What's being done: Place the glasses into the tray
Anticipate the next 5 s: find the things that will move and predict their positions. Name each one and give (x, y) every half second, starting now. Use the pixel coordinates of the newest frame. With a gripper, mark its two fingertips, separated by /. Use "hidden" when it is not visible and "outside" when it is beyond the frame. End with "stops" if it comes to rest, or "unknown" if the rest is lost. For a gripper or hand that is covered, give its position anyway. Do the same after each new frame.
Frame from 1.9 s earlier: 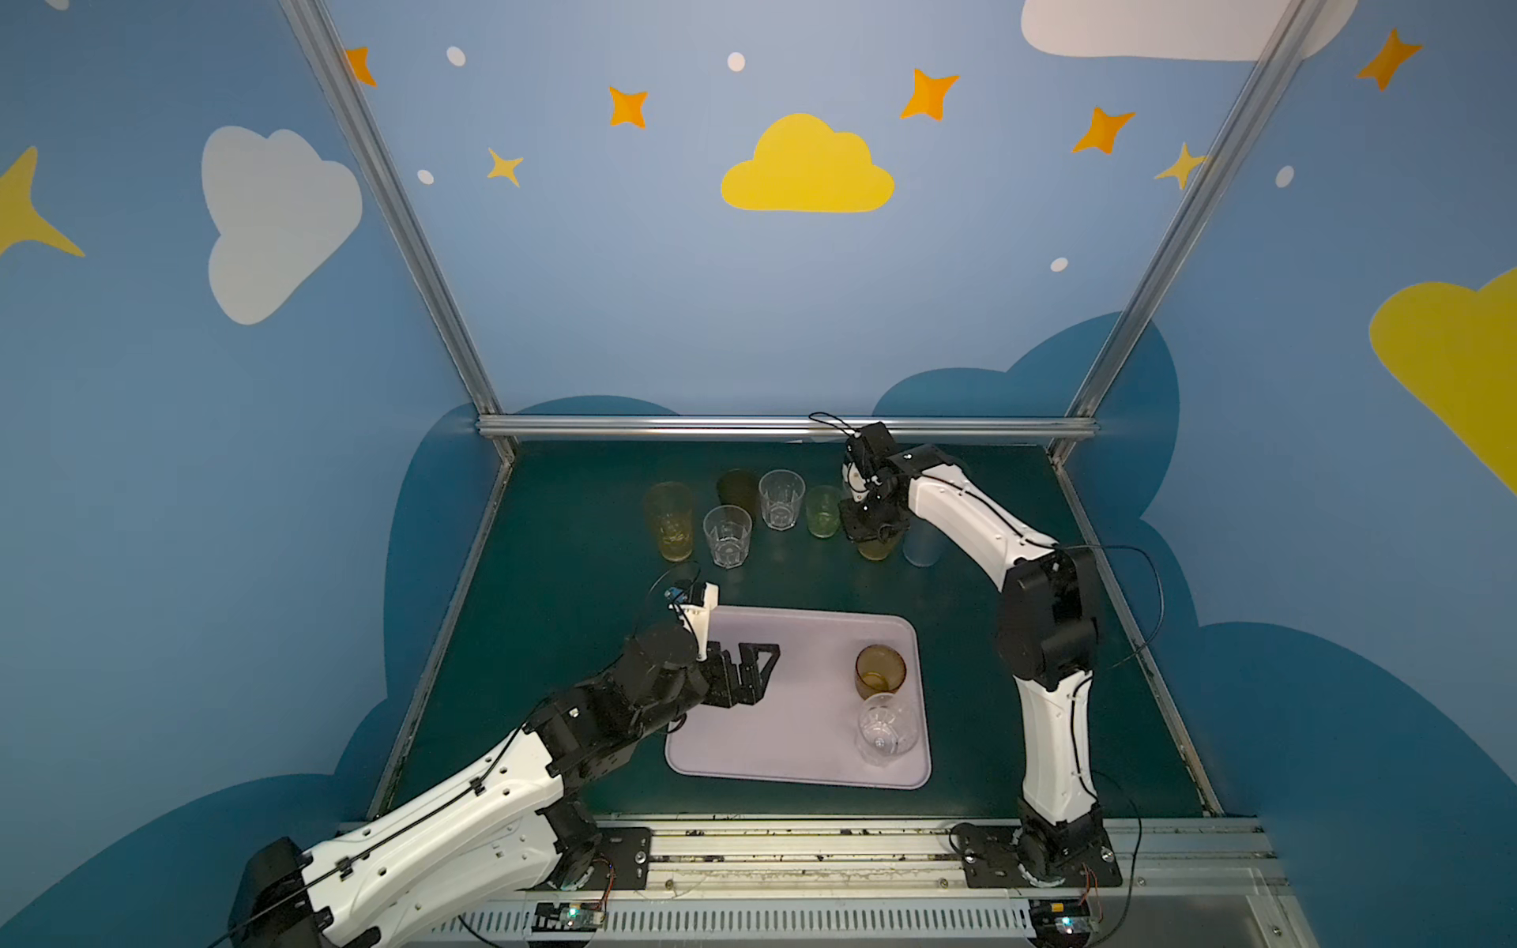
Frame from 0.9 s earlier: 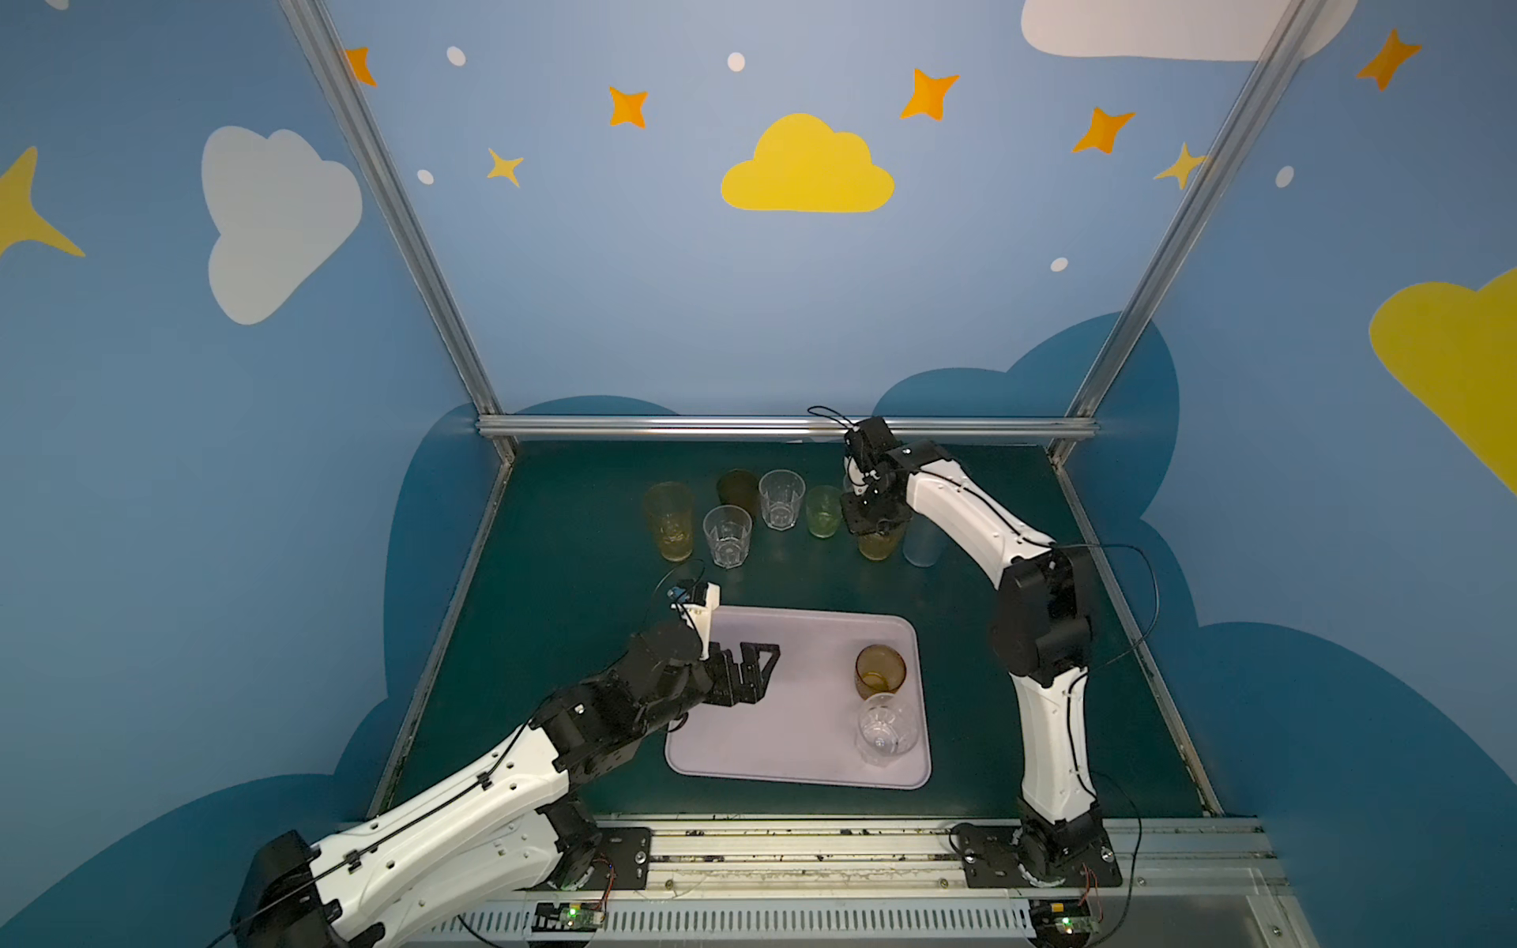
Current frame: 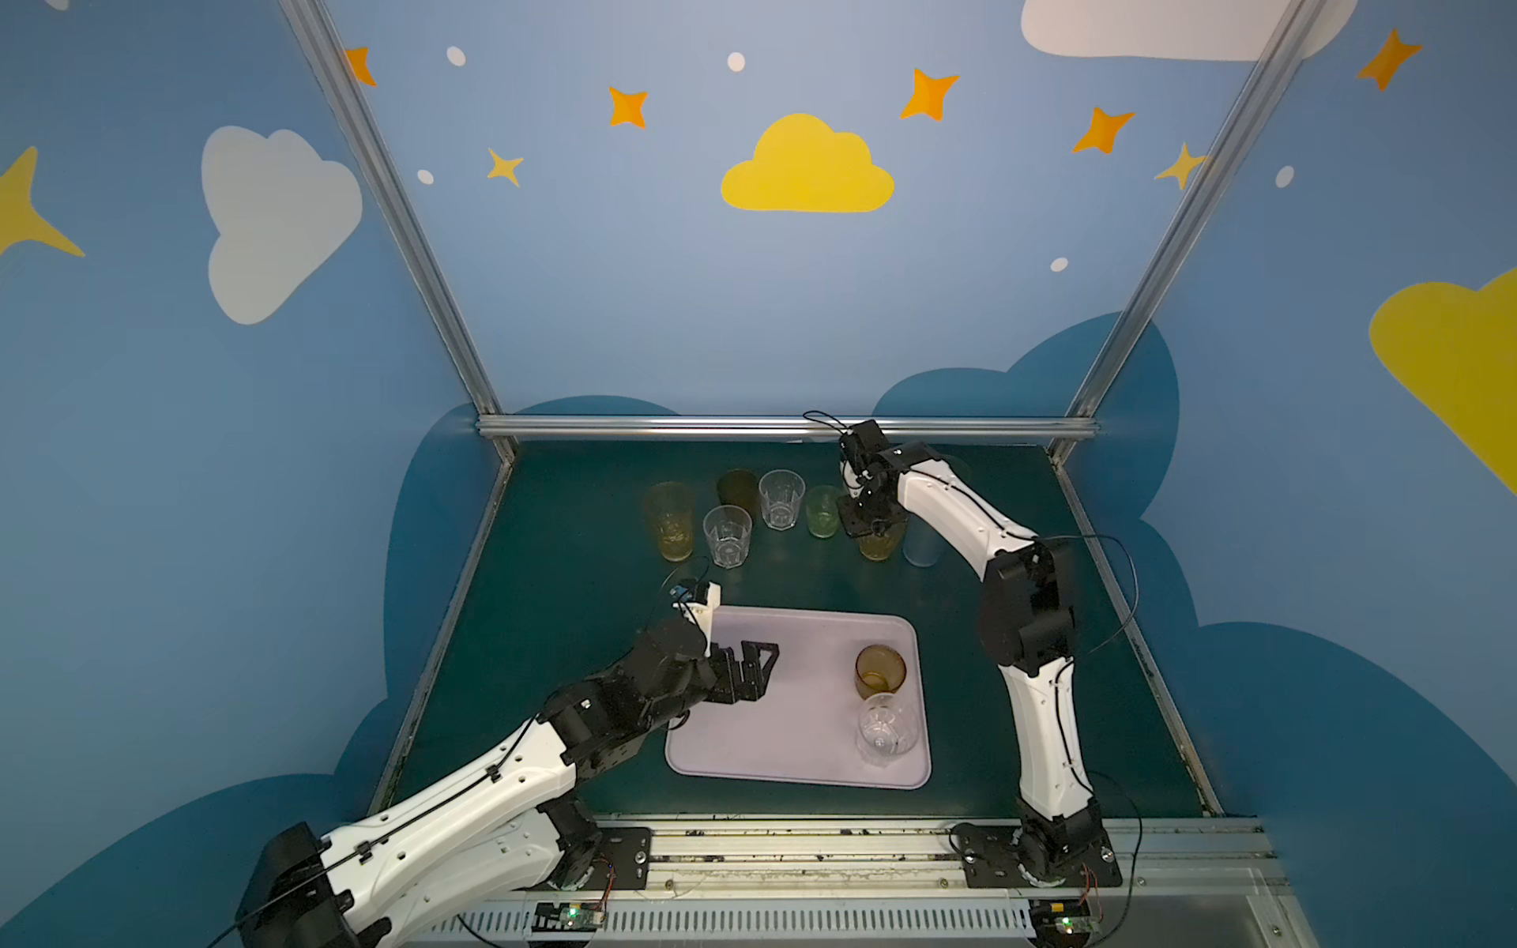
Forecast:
short amber glass: (877, 536) (877, 536) (870, 540) (857, 547) (846, 581) (833, 608) (820, 632) (812, 654) (805, 675) hidden (815, 728)
left gripper: (780, 645)/(761, 697) (777, 645)/(761, 697) (773, 642)/(754, 697) (761, 647)/(737, 704) (757, 652)/(734, 707) (754, 655)/(731, 709) (749, 657)/(725, 711) (748, 658)/(724, 712) (746, 661)/(722, 714) (739, 668)/(716, 720) (737, 674)/(713, 724)
right gripper: (853, 533)/(868, 531) (853, 533)/(865, 531) (844, 543)/(856, 540) (836, 553)/(848, 550) (825, 596)/(836, 594) (816, 630)/(828, 627) (808, 654)/(820, 651) (799, 679)/(811, 676) (790, 701)/(801, 699) (790, 724)/(802, 721) (790, 748)/(802, 744)

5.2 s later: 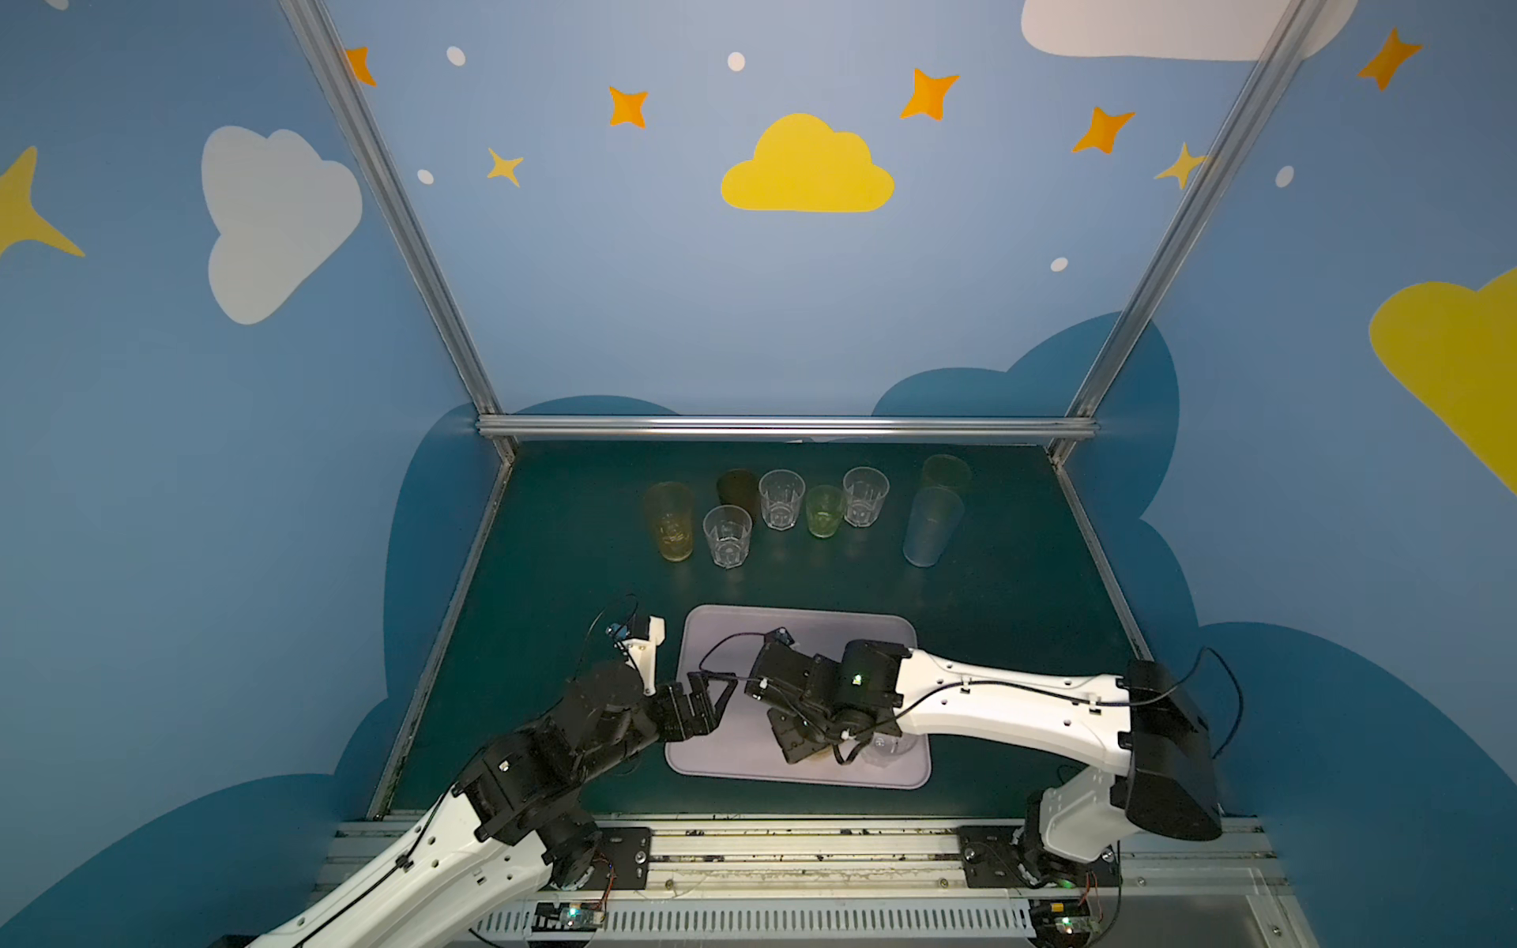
left gripper: (737, 675)/(713, 725) (737, 675)/(713, 725) (737, 675)/(713, 725) (733, 675)/(710, 728) (728, 674)/(705, 729) (734, 664)/(717, 715) (749, 632)/(740, 680) (756, 598)/(755, 641) (761, 569)/(766, 606) (767, 548)/(769, 581) (781, 530)/(785, 563)
right gripper: (789, 756)/(801, 751) (790, 760)/(803, 754) (791, 762)/(805, 756) (789, 762)/(809, 755) (787, 755)/(815, 747) (796, 713)/(821, 731) (812, 681)/(838, 721) (831, 686)/(863, 728) (848, 694)/(884, 737) (855, 701)/(894, 746) (864, 695)/(904, 743)

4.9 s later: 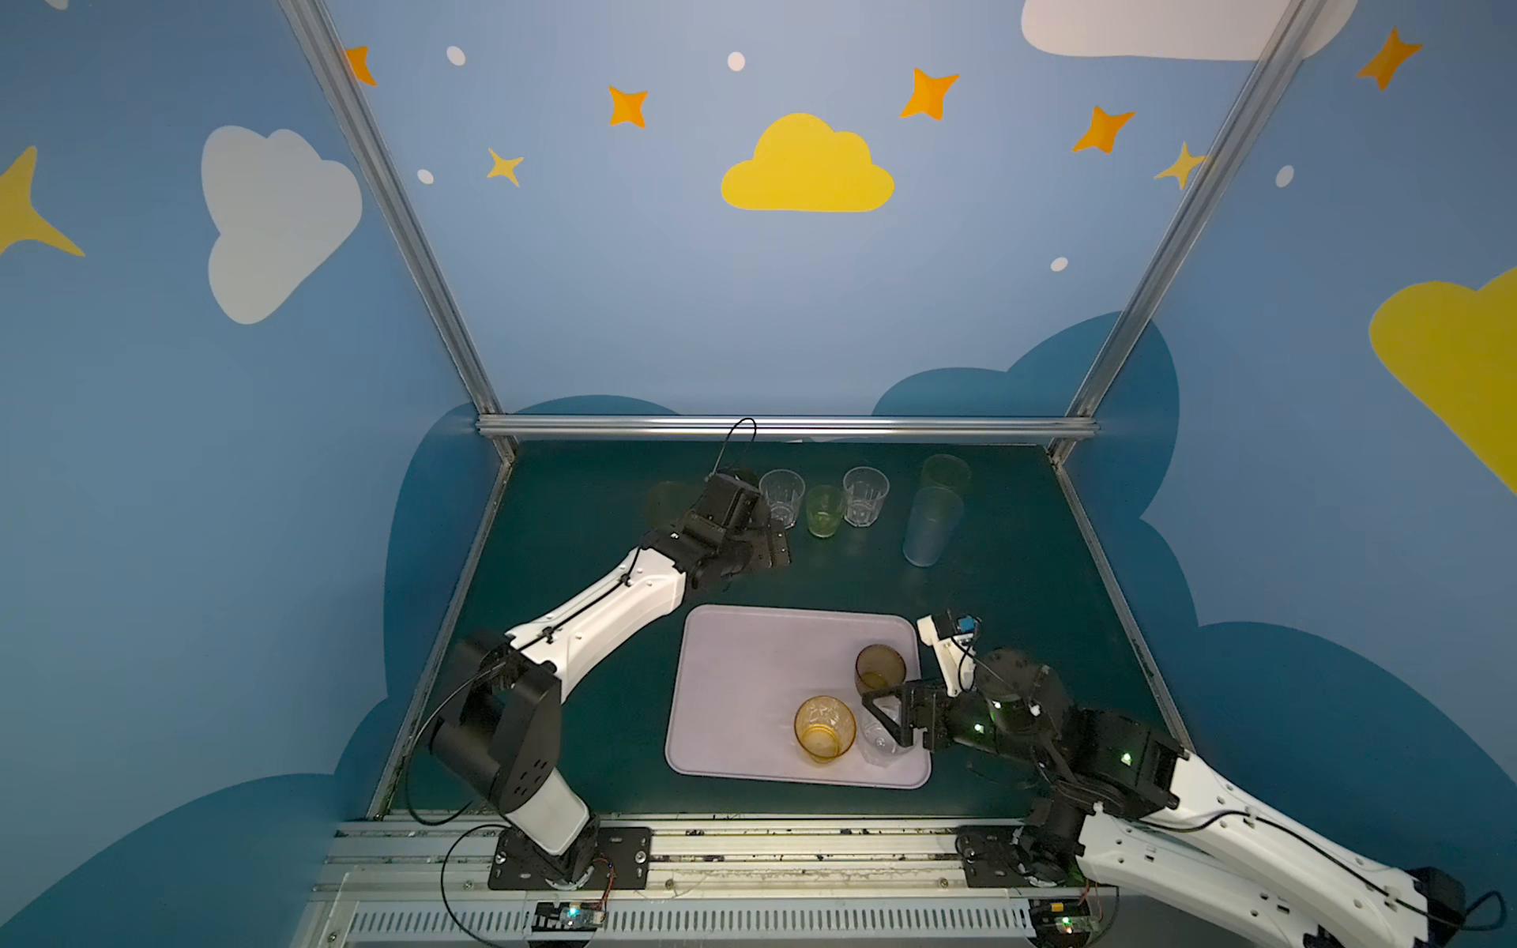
left gripper: (780, 531)/(785, 564) (781, 528)/(783, 562) (777, 526)/(779, 563) (776, 524)/(774, 558) (777, 518)/(765, 549) (774, 519)/(757, 546) (769, 521)/(752, 547) (762, 527)/(750, 546) (762, 531)/(750, 547) (763, 534)/(751, 550) (768, 543)/(756, 559)

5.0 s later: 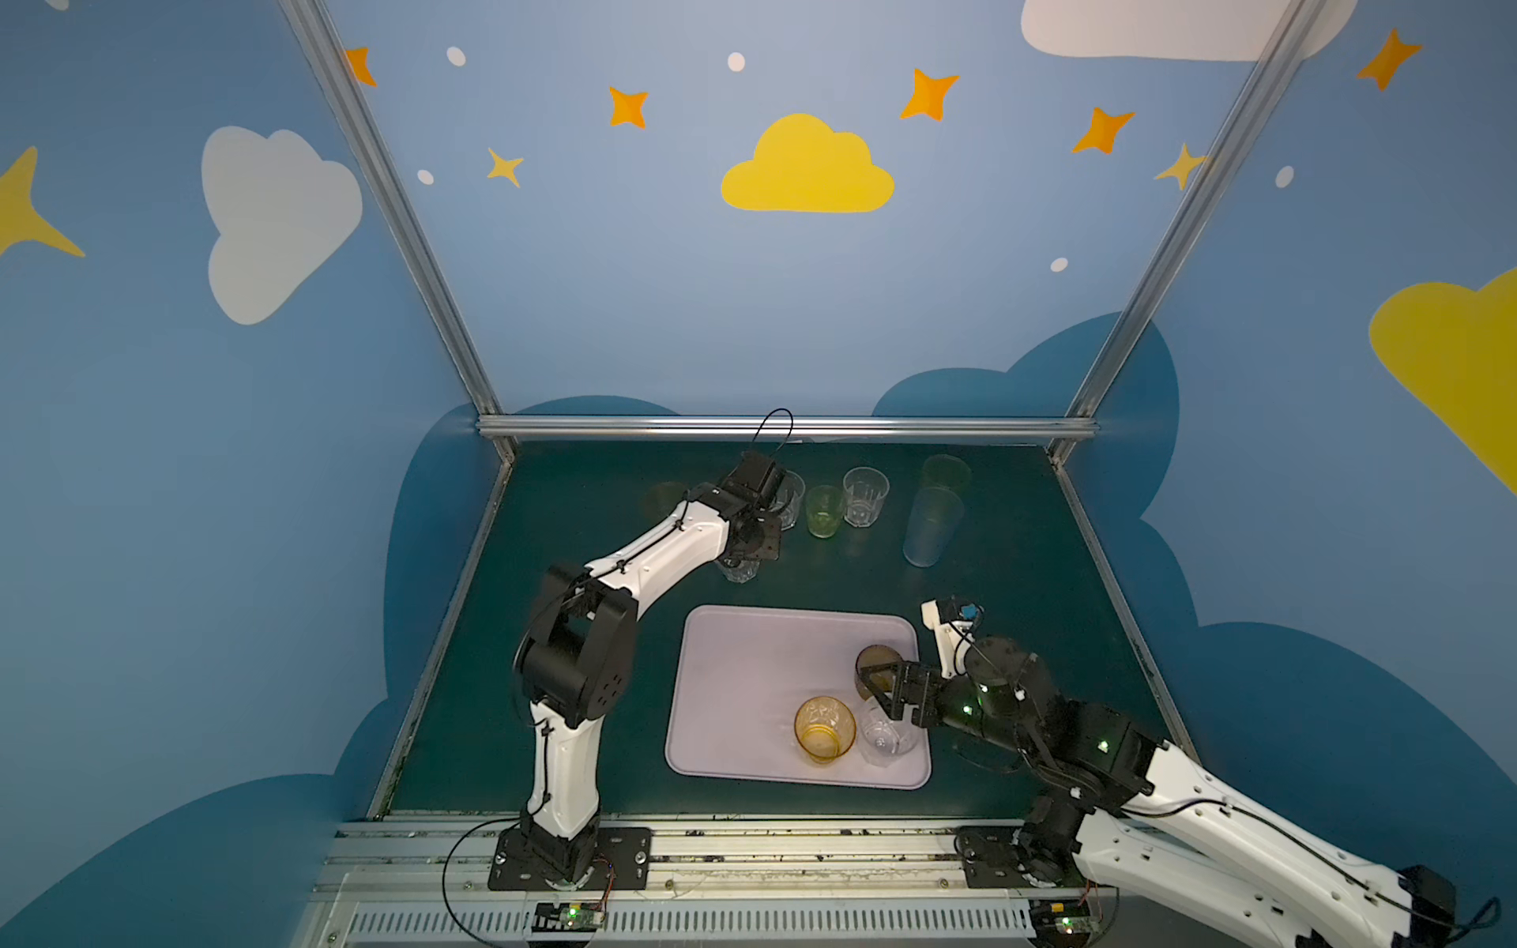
left gripper: (768, 543)/(756, 559) (771, 562)/(759, 581) (768, 597)/(757, 616) (755, 637)/(746, 656) (769, 656)/(758, 677) (787, 671)/(775, 692) (804, 673)/(792, 694) (823, 668)/(811, 687) (835, 666)/(825, 685) (846, 669)/(835, 688) (854, 670)/(842, 690)

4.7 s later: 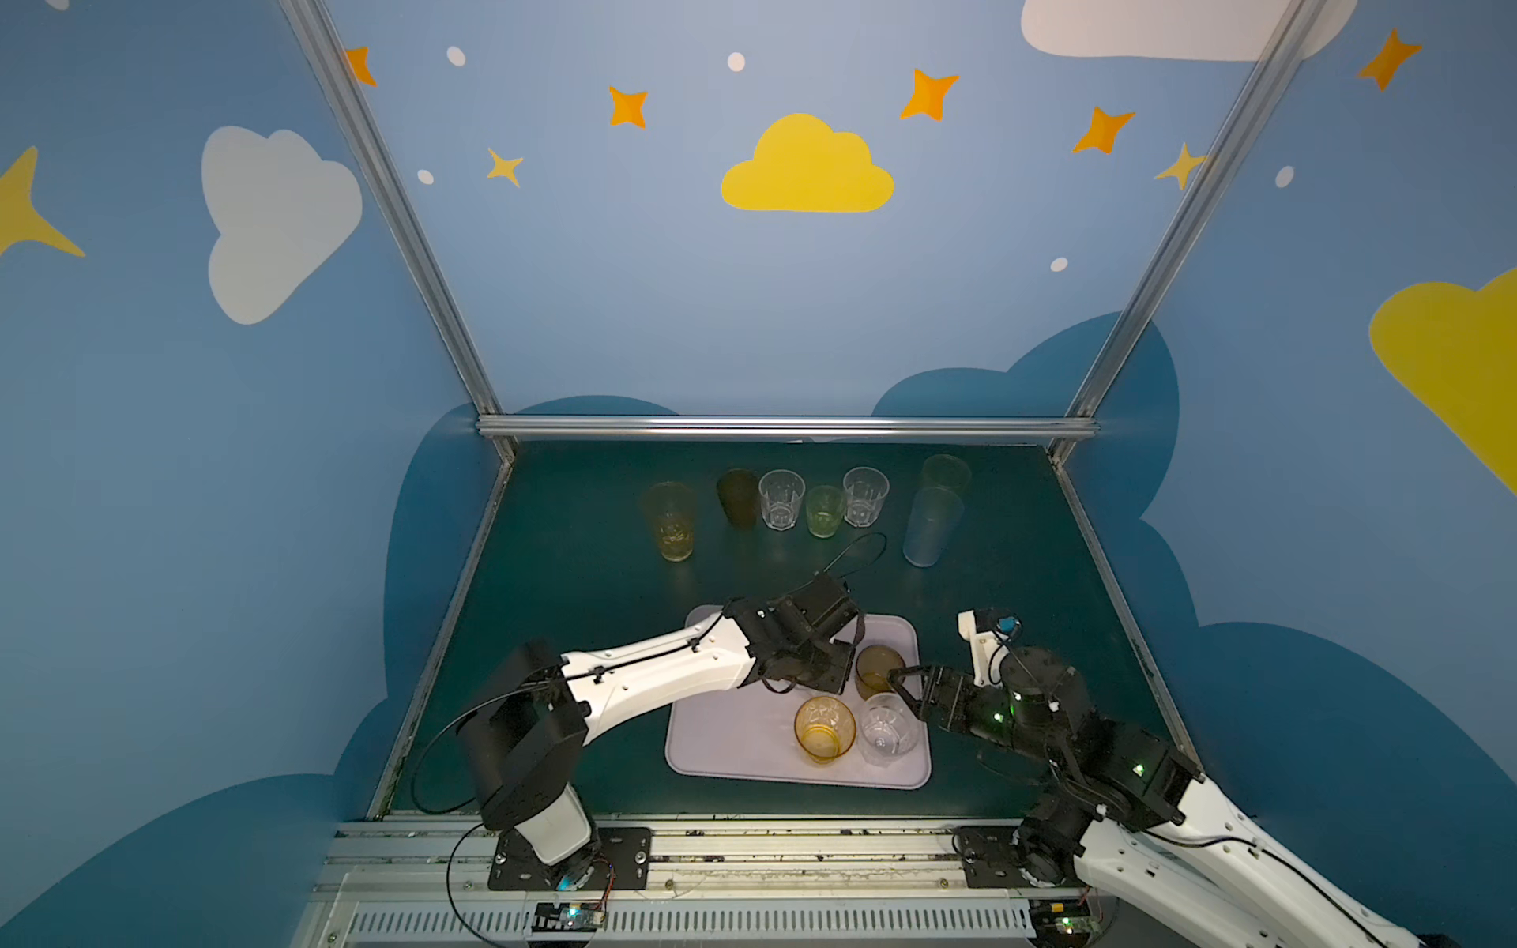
left gripper: (851, 671)/(839, 690) (856, 669)/(844, 690) (862, 667)/(848, 690) (866, 658)/(852, 688) (857, 638)/(845, 682) (821, 620)/(813, 672) (784, 612)/(777, 665) (764, 617)/(757, 672) (756, 621)/(749, 678) stops
right gripper: (889, 671)/(920, 718) (891, 673)/(921, 719) (893, 674)/(923, 720) (894, 675)/(924, 720) (891, 674)/(922, 720) (881, 666)/(910, 707) (868, 604)/(899, 638) (854, 538)/(885, 565) (847, 513)/(874, 538) (844, 506)/(868, 530) (841, 500)/(863, 521)

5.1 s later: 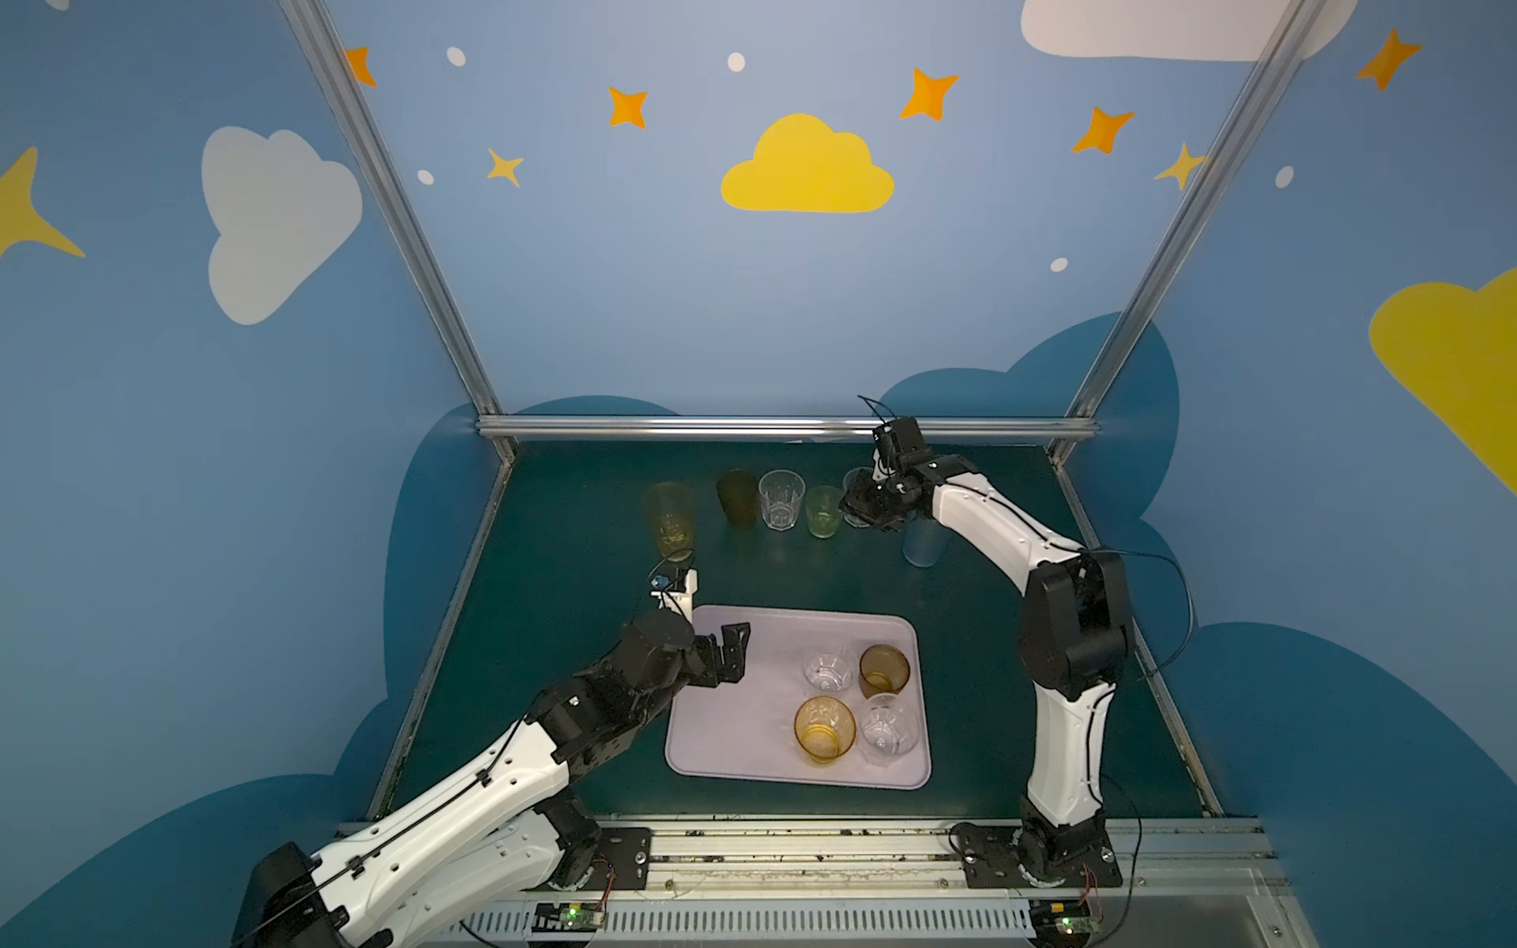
small green glass: (823, 510) (823, 510) (823, 510) (821, 511) (819, 513) (818, 514) (815, 517) (815, 529) (806, 514) (811, 545) (796, 577)
left gripper: (749, 623)/(742, 680) (753, 627)/(742, 684) (757, 630)/(743, 687) (758, 628)/(746, 685) (758, 628)/(747, 685) (756, 626)/(744, 683) (756, 626)/(744, 683) (756, 626)/(742, 683) (747, 621)/(735, 678) (737, 621)/(723, 680) (731, 646)/(713, 701)
right gripper: (839, 500)/(860, 521) (834, 499)/(851, 520) (830, 498)/(843, 518) (830, 498)/(840, 517) (830, 499)/(838, 515) (830, 500)/(837, 514) (830, 505)/(837, 519) (830, 519)/(837, 533) (827, 512)/(834, 529) (837, 545)/(844, 562) (826, 572)/(833, 591)

